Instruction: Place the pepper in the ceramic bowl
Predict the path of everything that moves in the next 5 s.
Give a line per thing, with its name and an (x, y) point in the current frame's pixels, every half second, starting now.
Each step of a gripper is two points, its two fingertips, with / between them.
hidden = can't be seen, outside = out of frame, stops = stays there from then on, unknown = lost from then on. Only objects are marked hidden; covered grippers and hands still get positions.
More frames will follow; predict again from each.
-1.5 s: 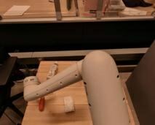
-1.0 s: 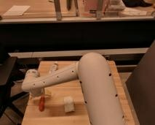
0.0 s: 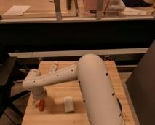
red pepper: (42, 104) (42, 104) (43, 103) (44, 102) (49, 97) (51, 94) (54, 89) (58, 83) (61, 82) (65, 80) (68, 79)
robot's right gripper: (51, 104)/(33, 107) (50, 103)/(33, 107) (49, 106)/(36, 108) (46, 105)/(42, 106) (47, 100)/(46, 100) (49, 97)/(48, 97) (54, 91)/(53, 91) (57, 86)/(56, 86) (60, 84)/(59, 84) (64, 83)/(63, 83) (68, 81)/(67, 81)

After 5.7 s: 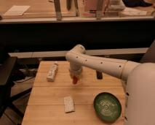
red pepper: (75, 78) (78, 78) (83, 79) (87, 80) (91, 82) (95, 85) (99, 88) (100, 91) (102, 93) (102, 94) (102, 95)
robot's right gripper: (74, 80)/(73, 80) (77, 80)/(76, 80) (81, 80)/(80, 80) (87, 82)/(86, 82) (91, 84)/(90, 83) (94, 86)/(93, 86) (97, 89)/(96, 89) (99, 92)/(98, 92) (100, 94)/(99, 94) (101, 95)/(99, 95) (101, 96)/(100, 95)

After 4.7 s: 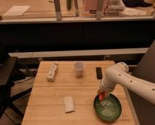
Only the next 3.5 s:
robot's right gripper: (101, 95)/(100, 95) (101, 96)/(99, 95) (101, 96)/(99, 96) (102, 97)/(98, 96) (102, 97)/(98, 96) (103, 98)/(97, 96) (103, 98)/(97, 96) (106, 99)/(95, 96)

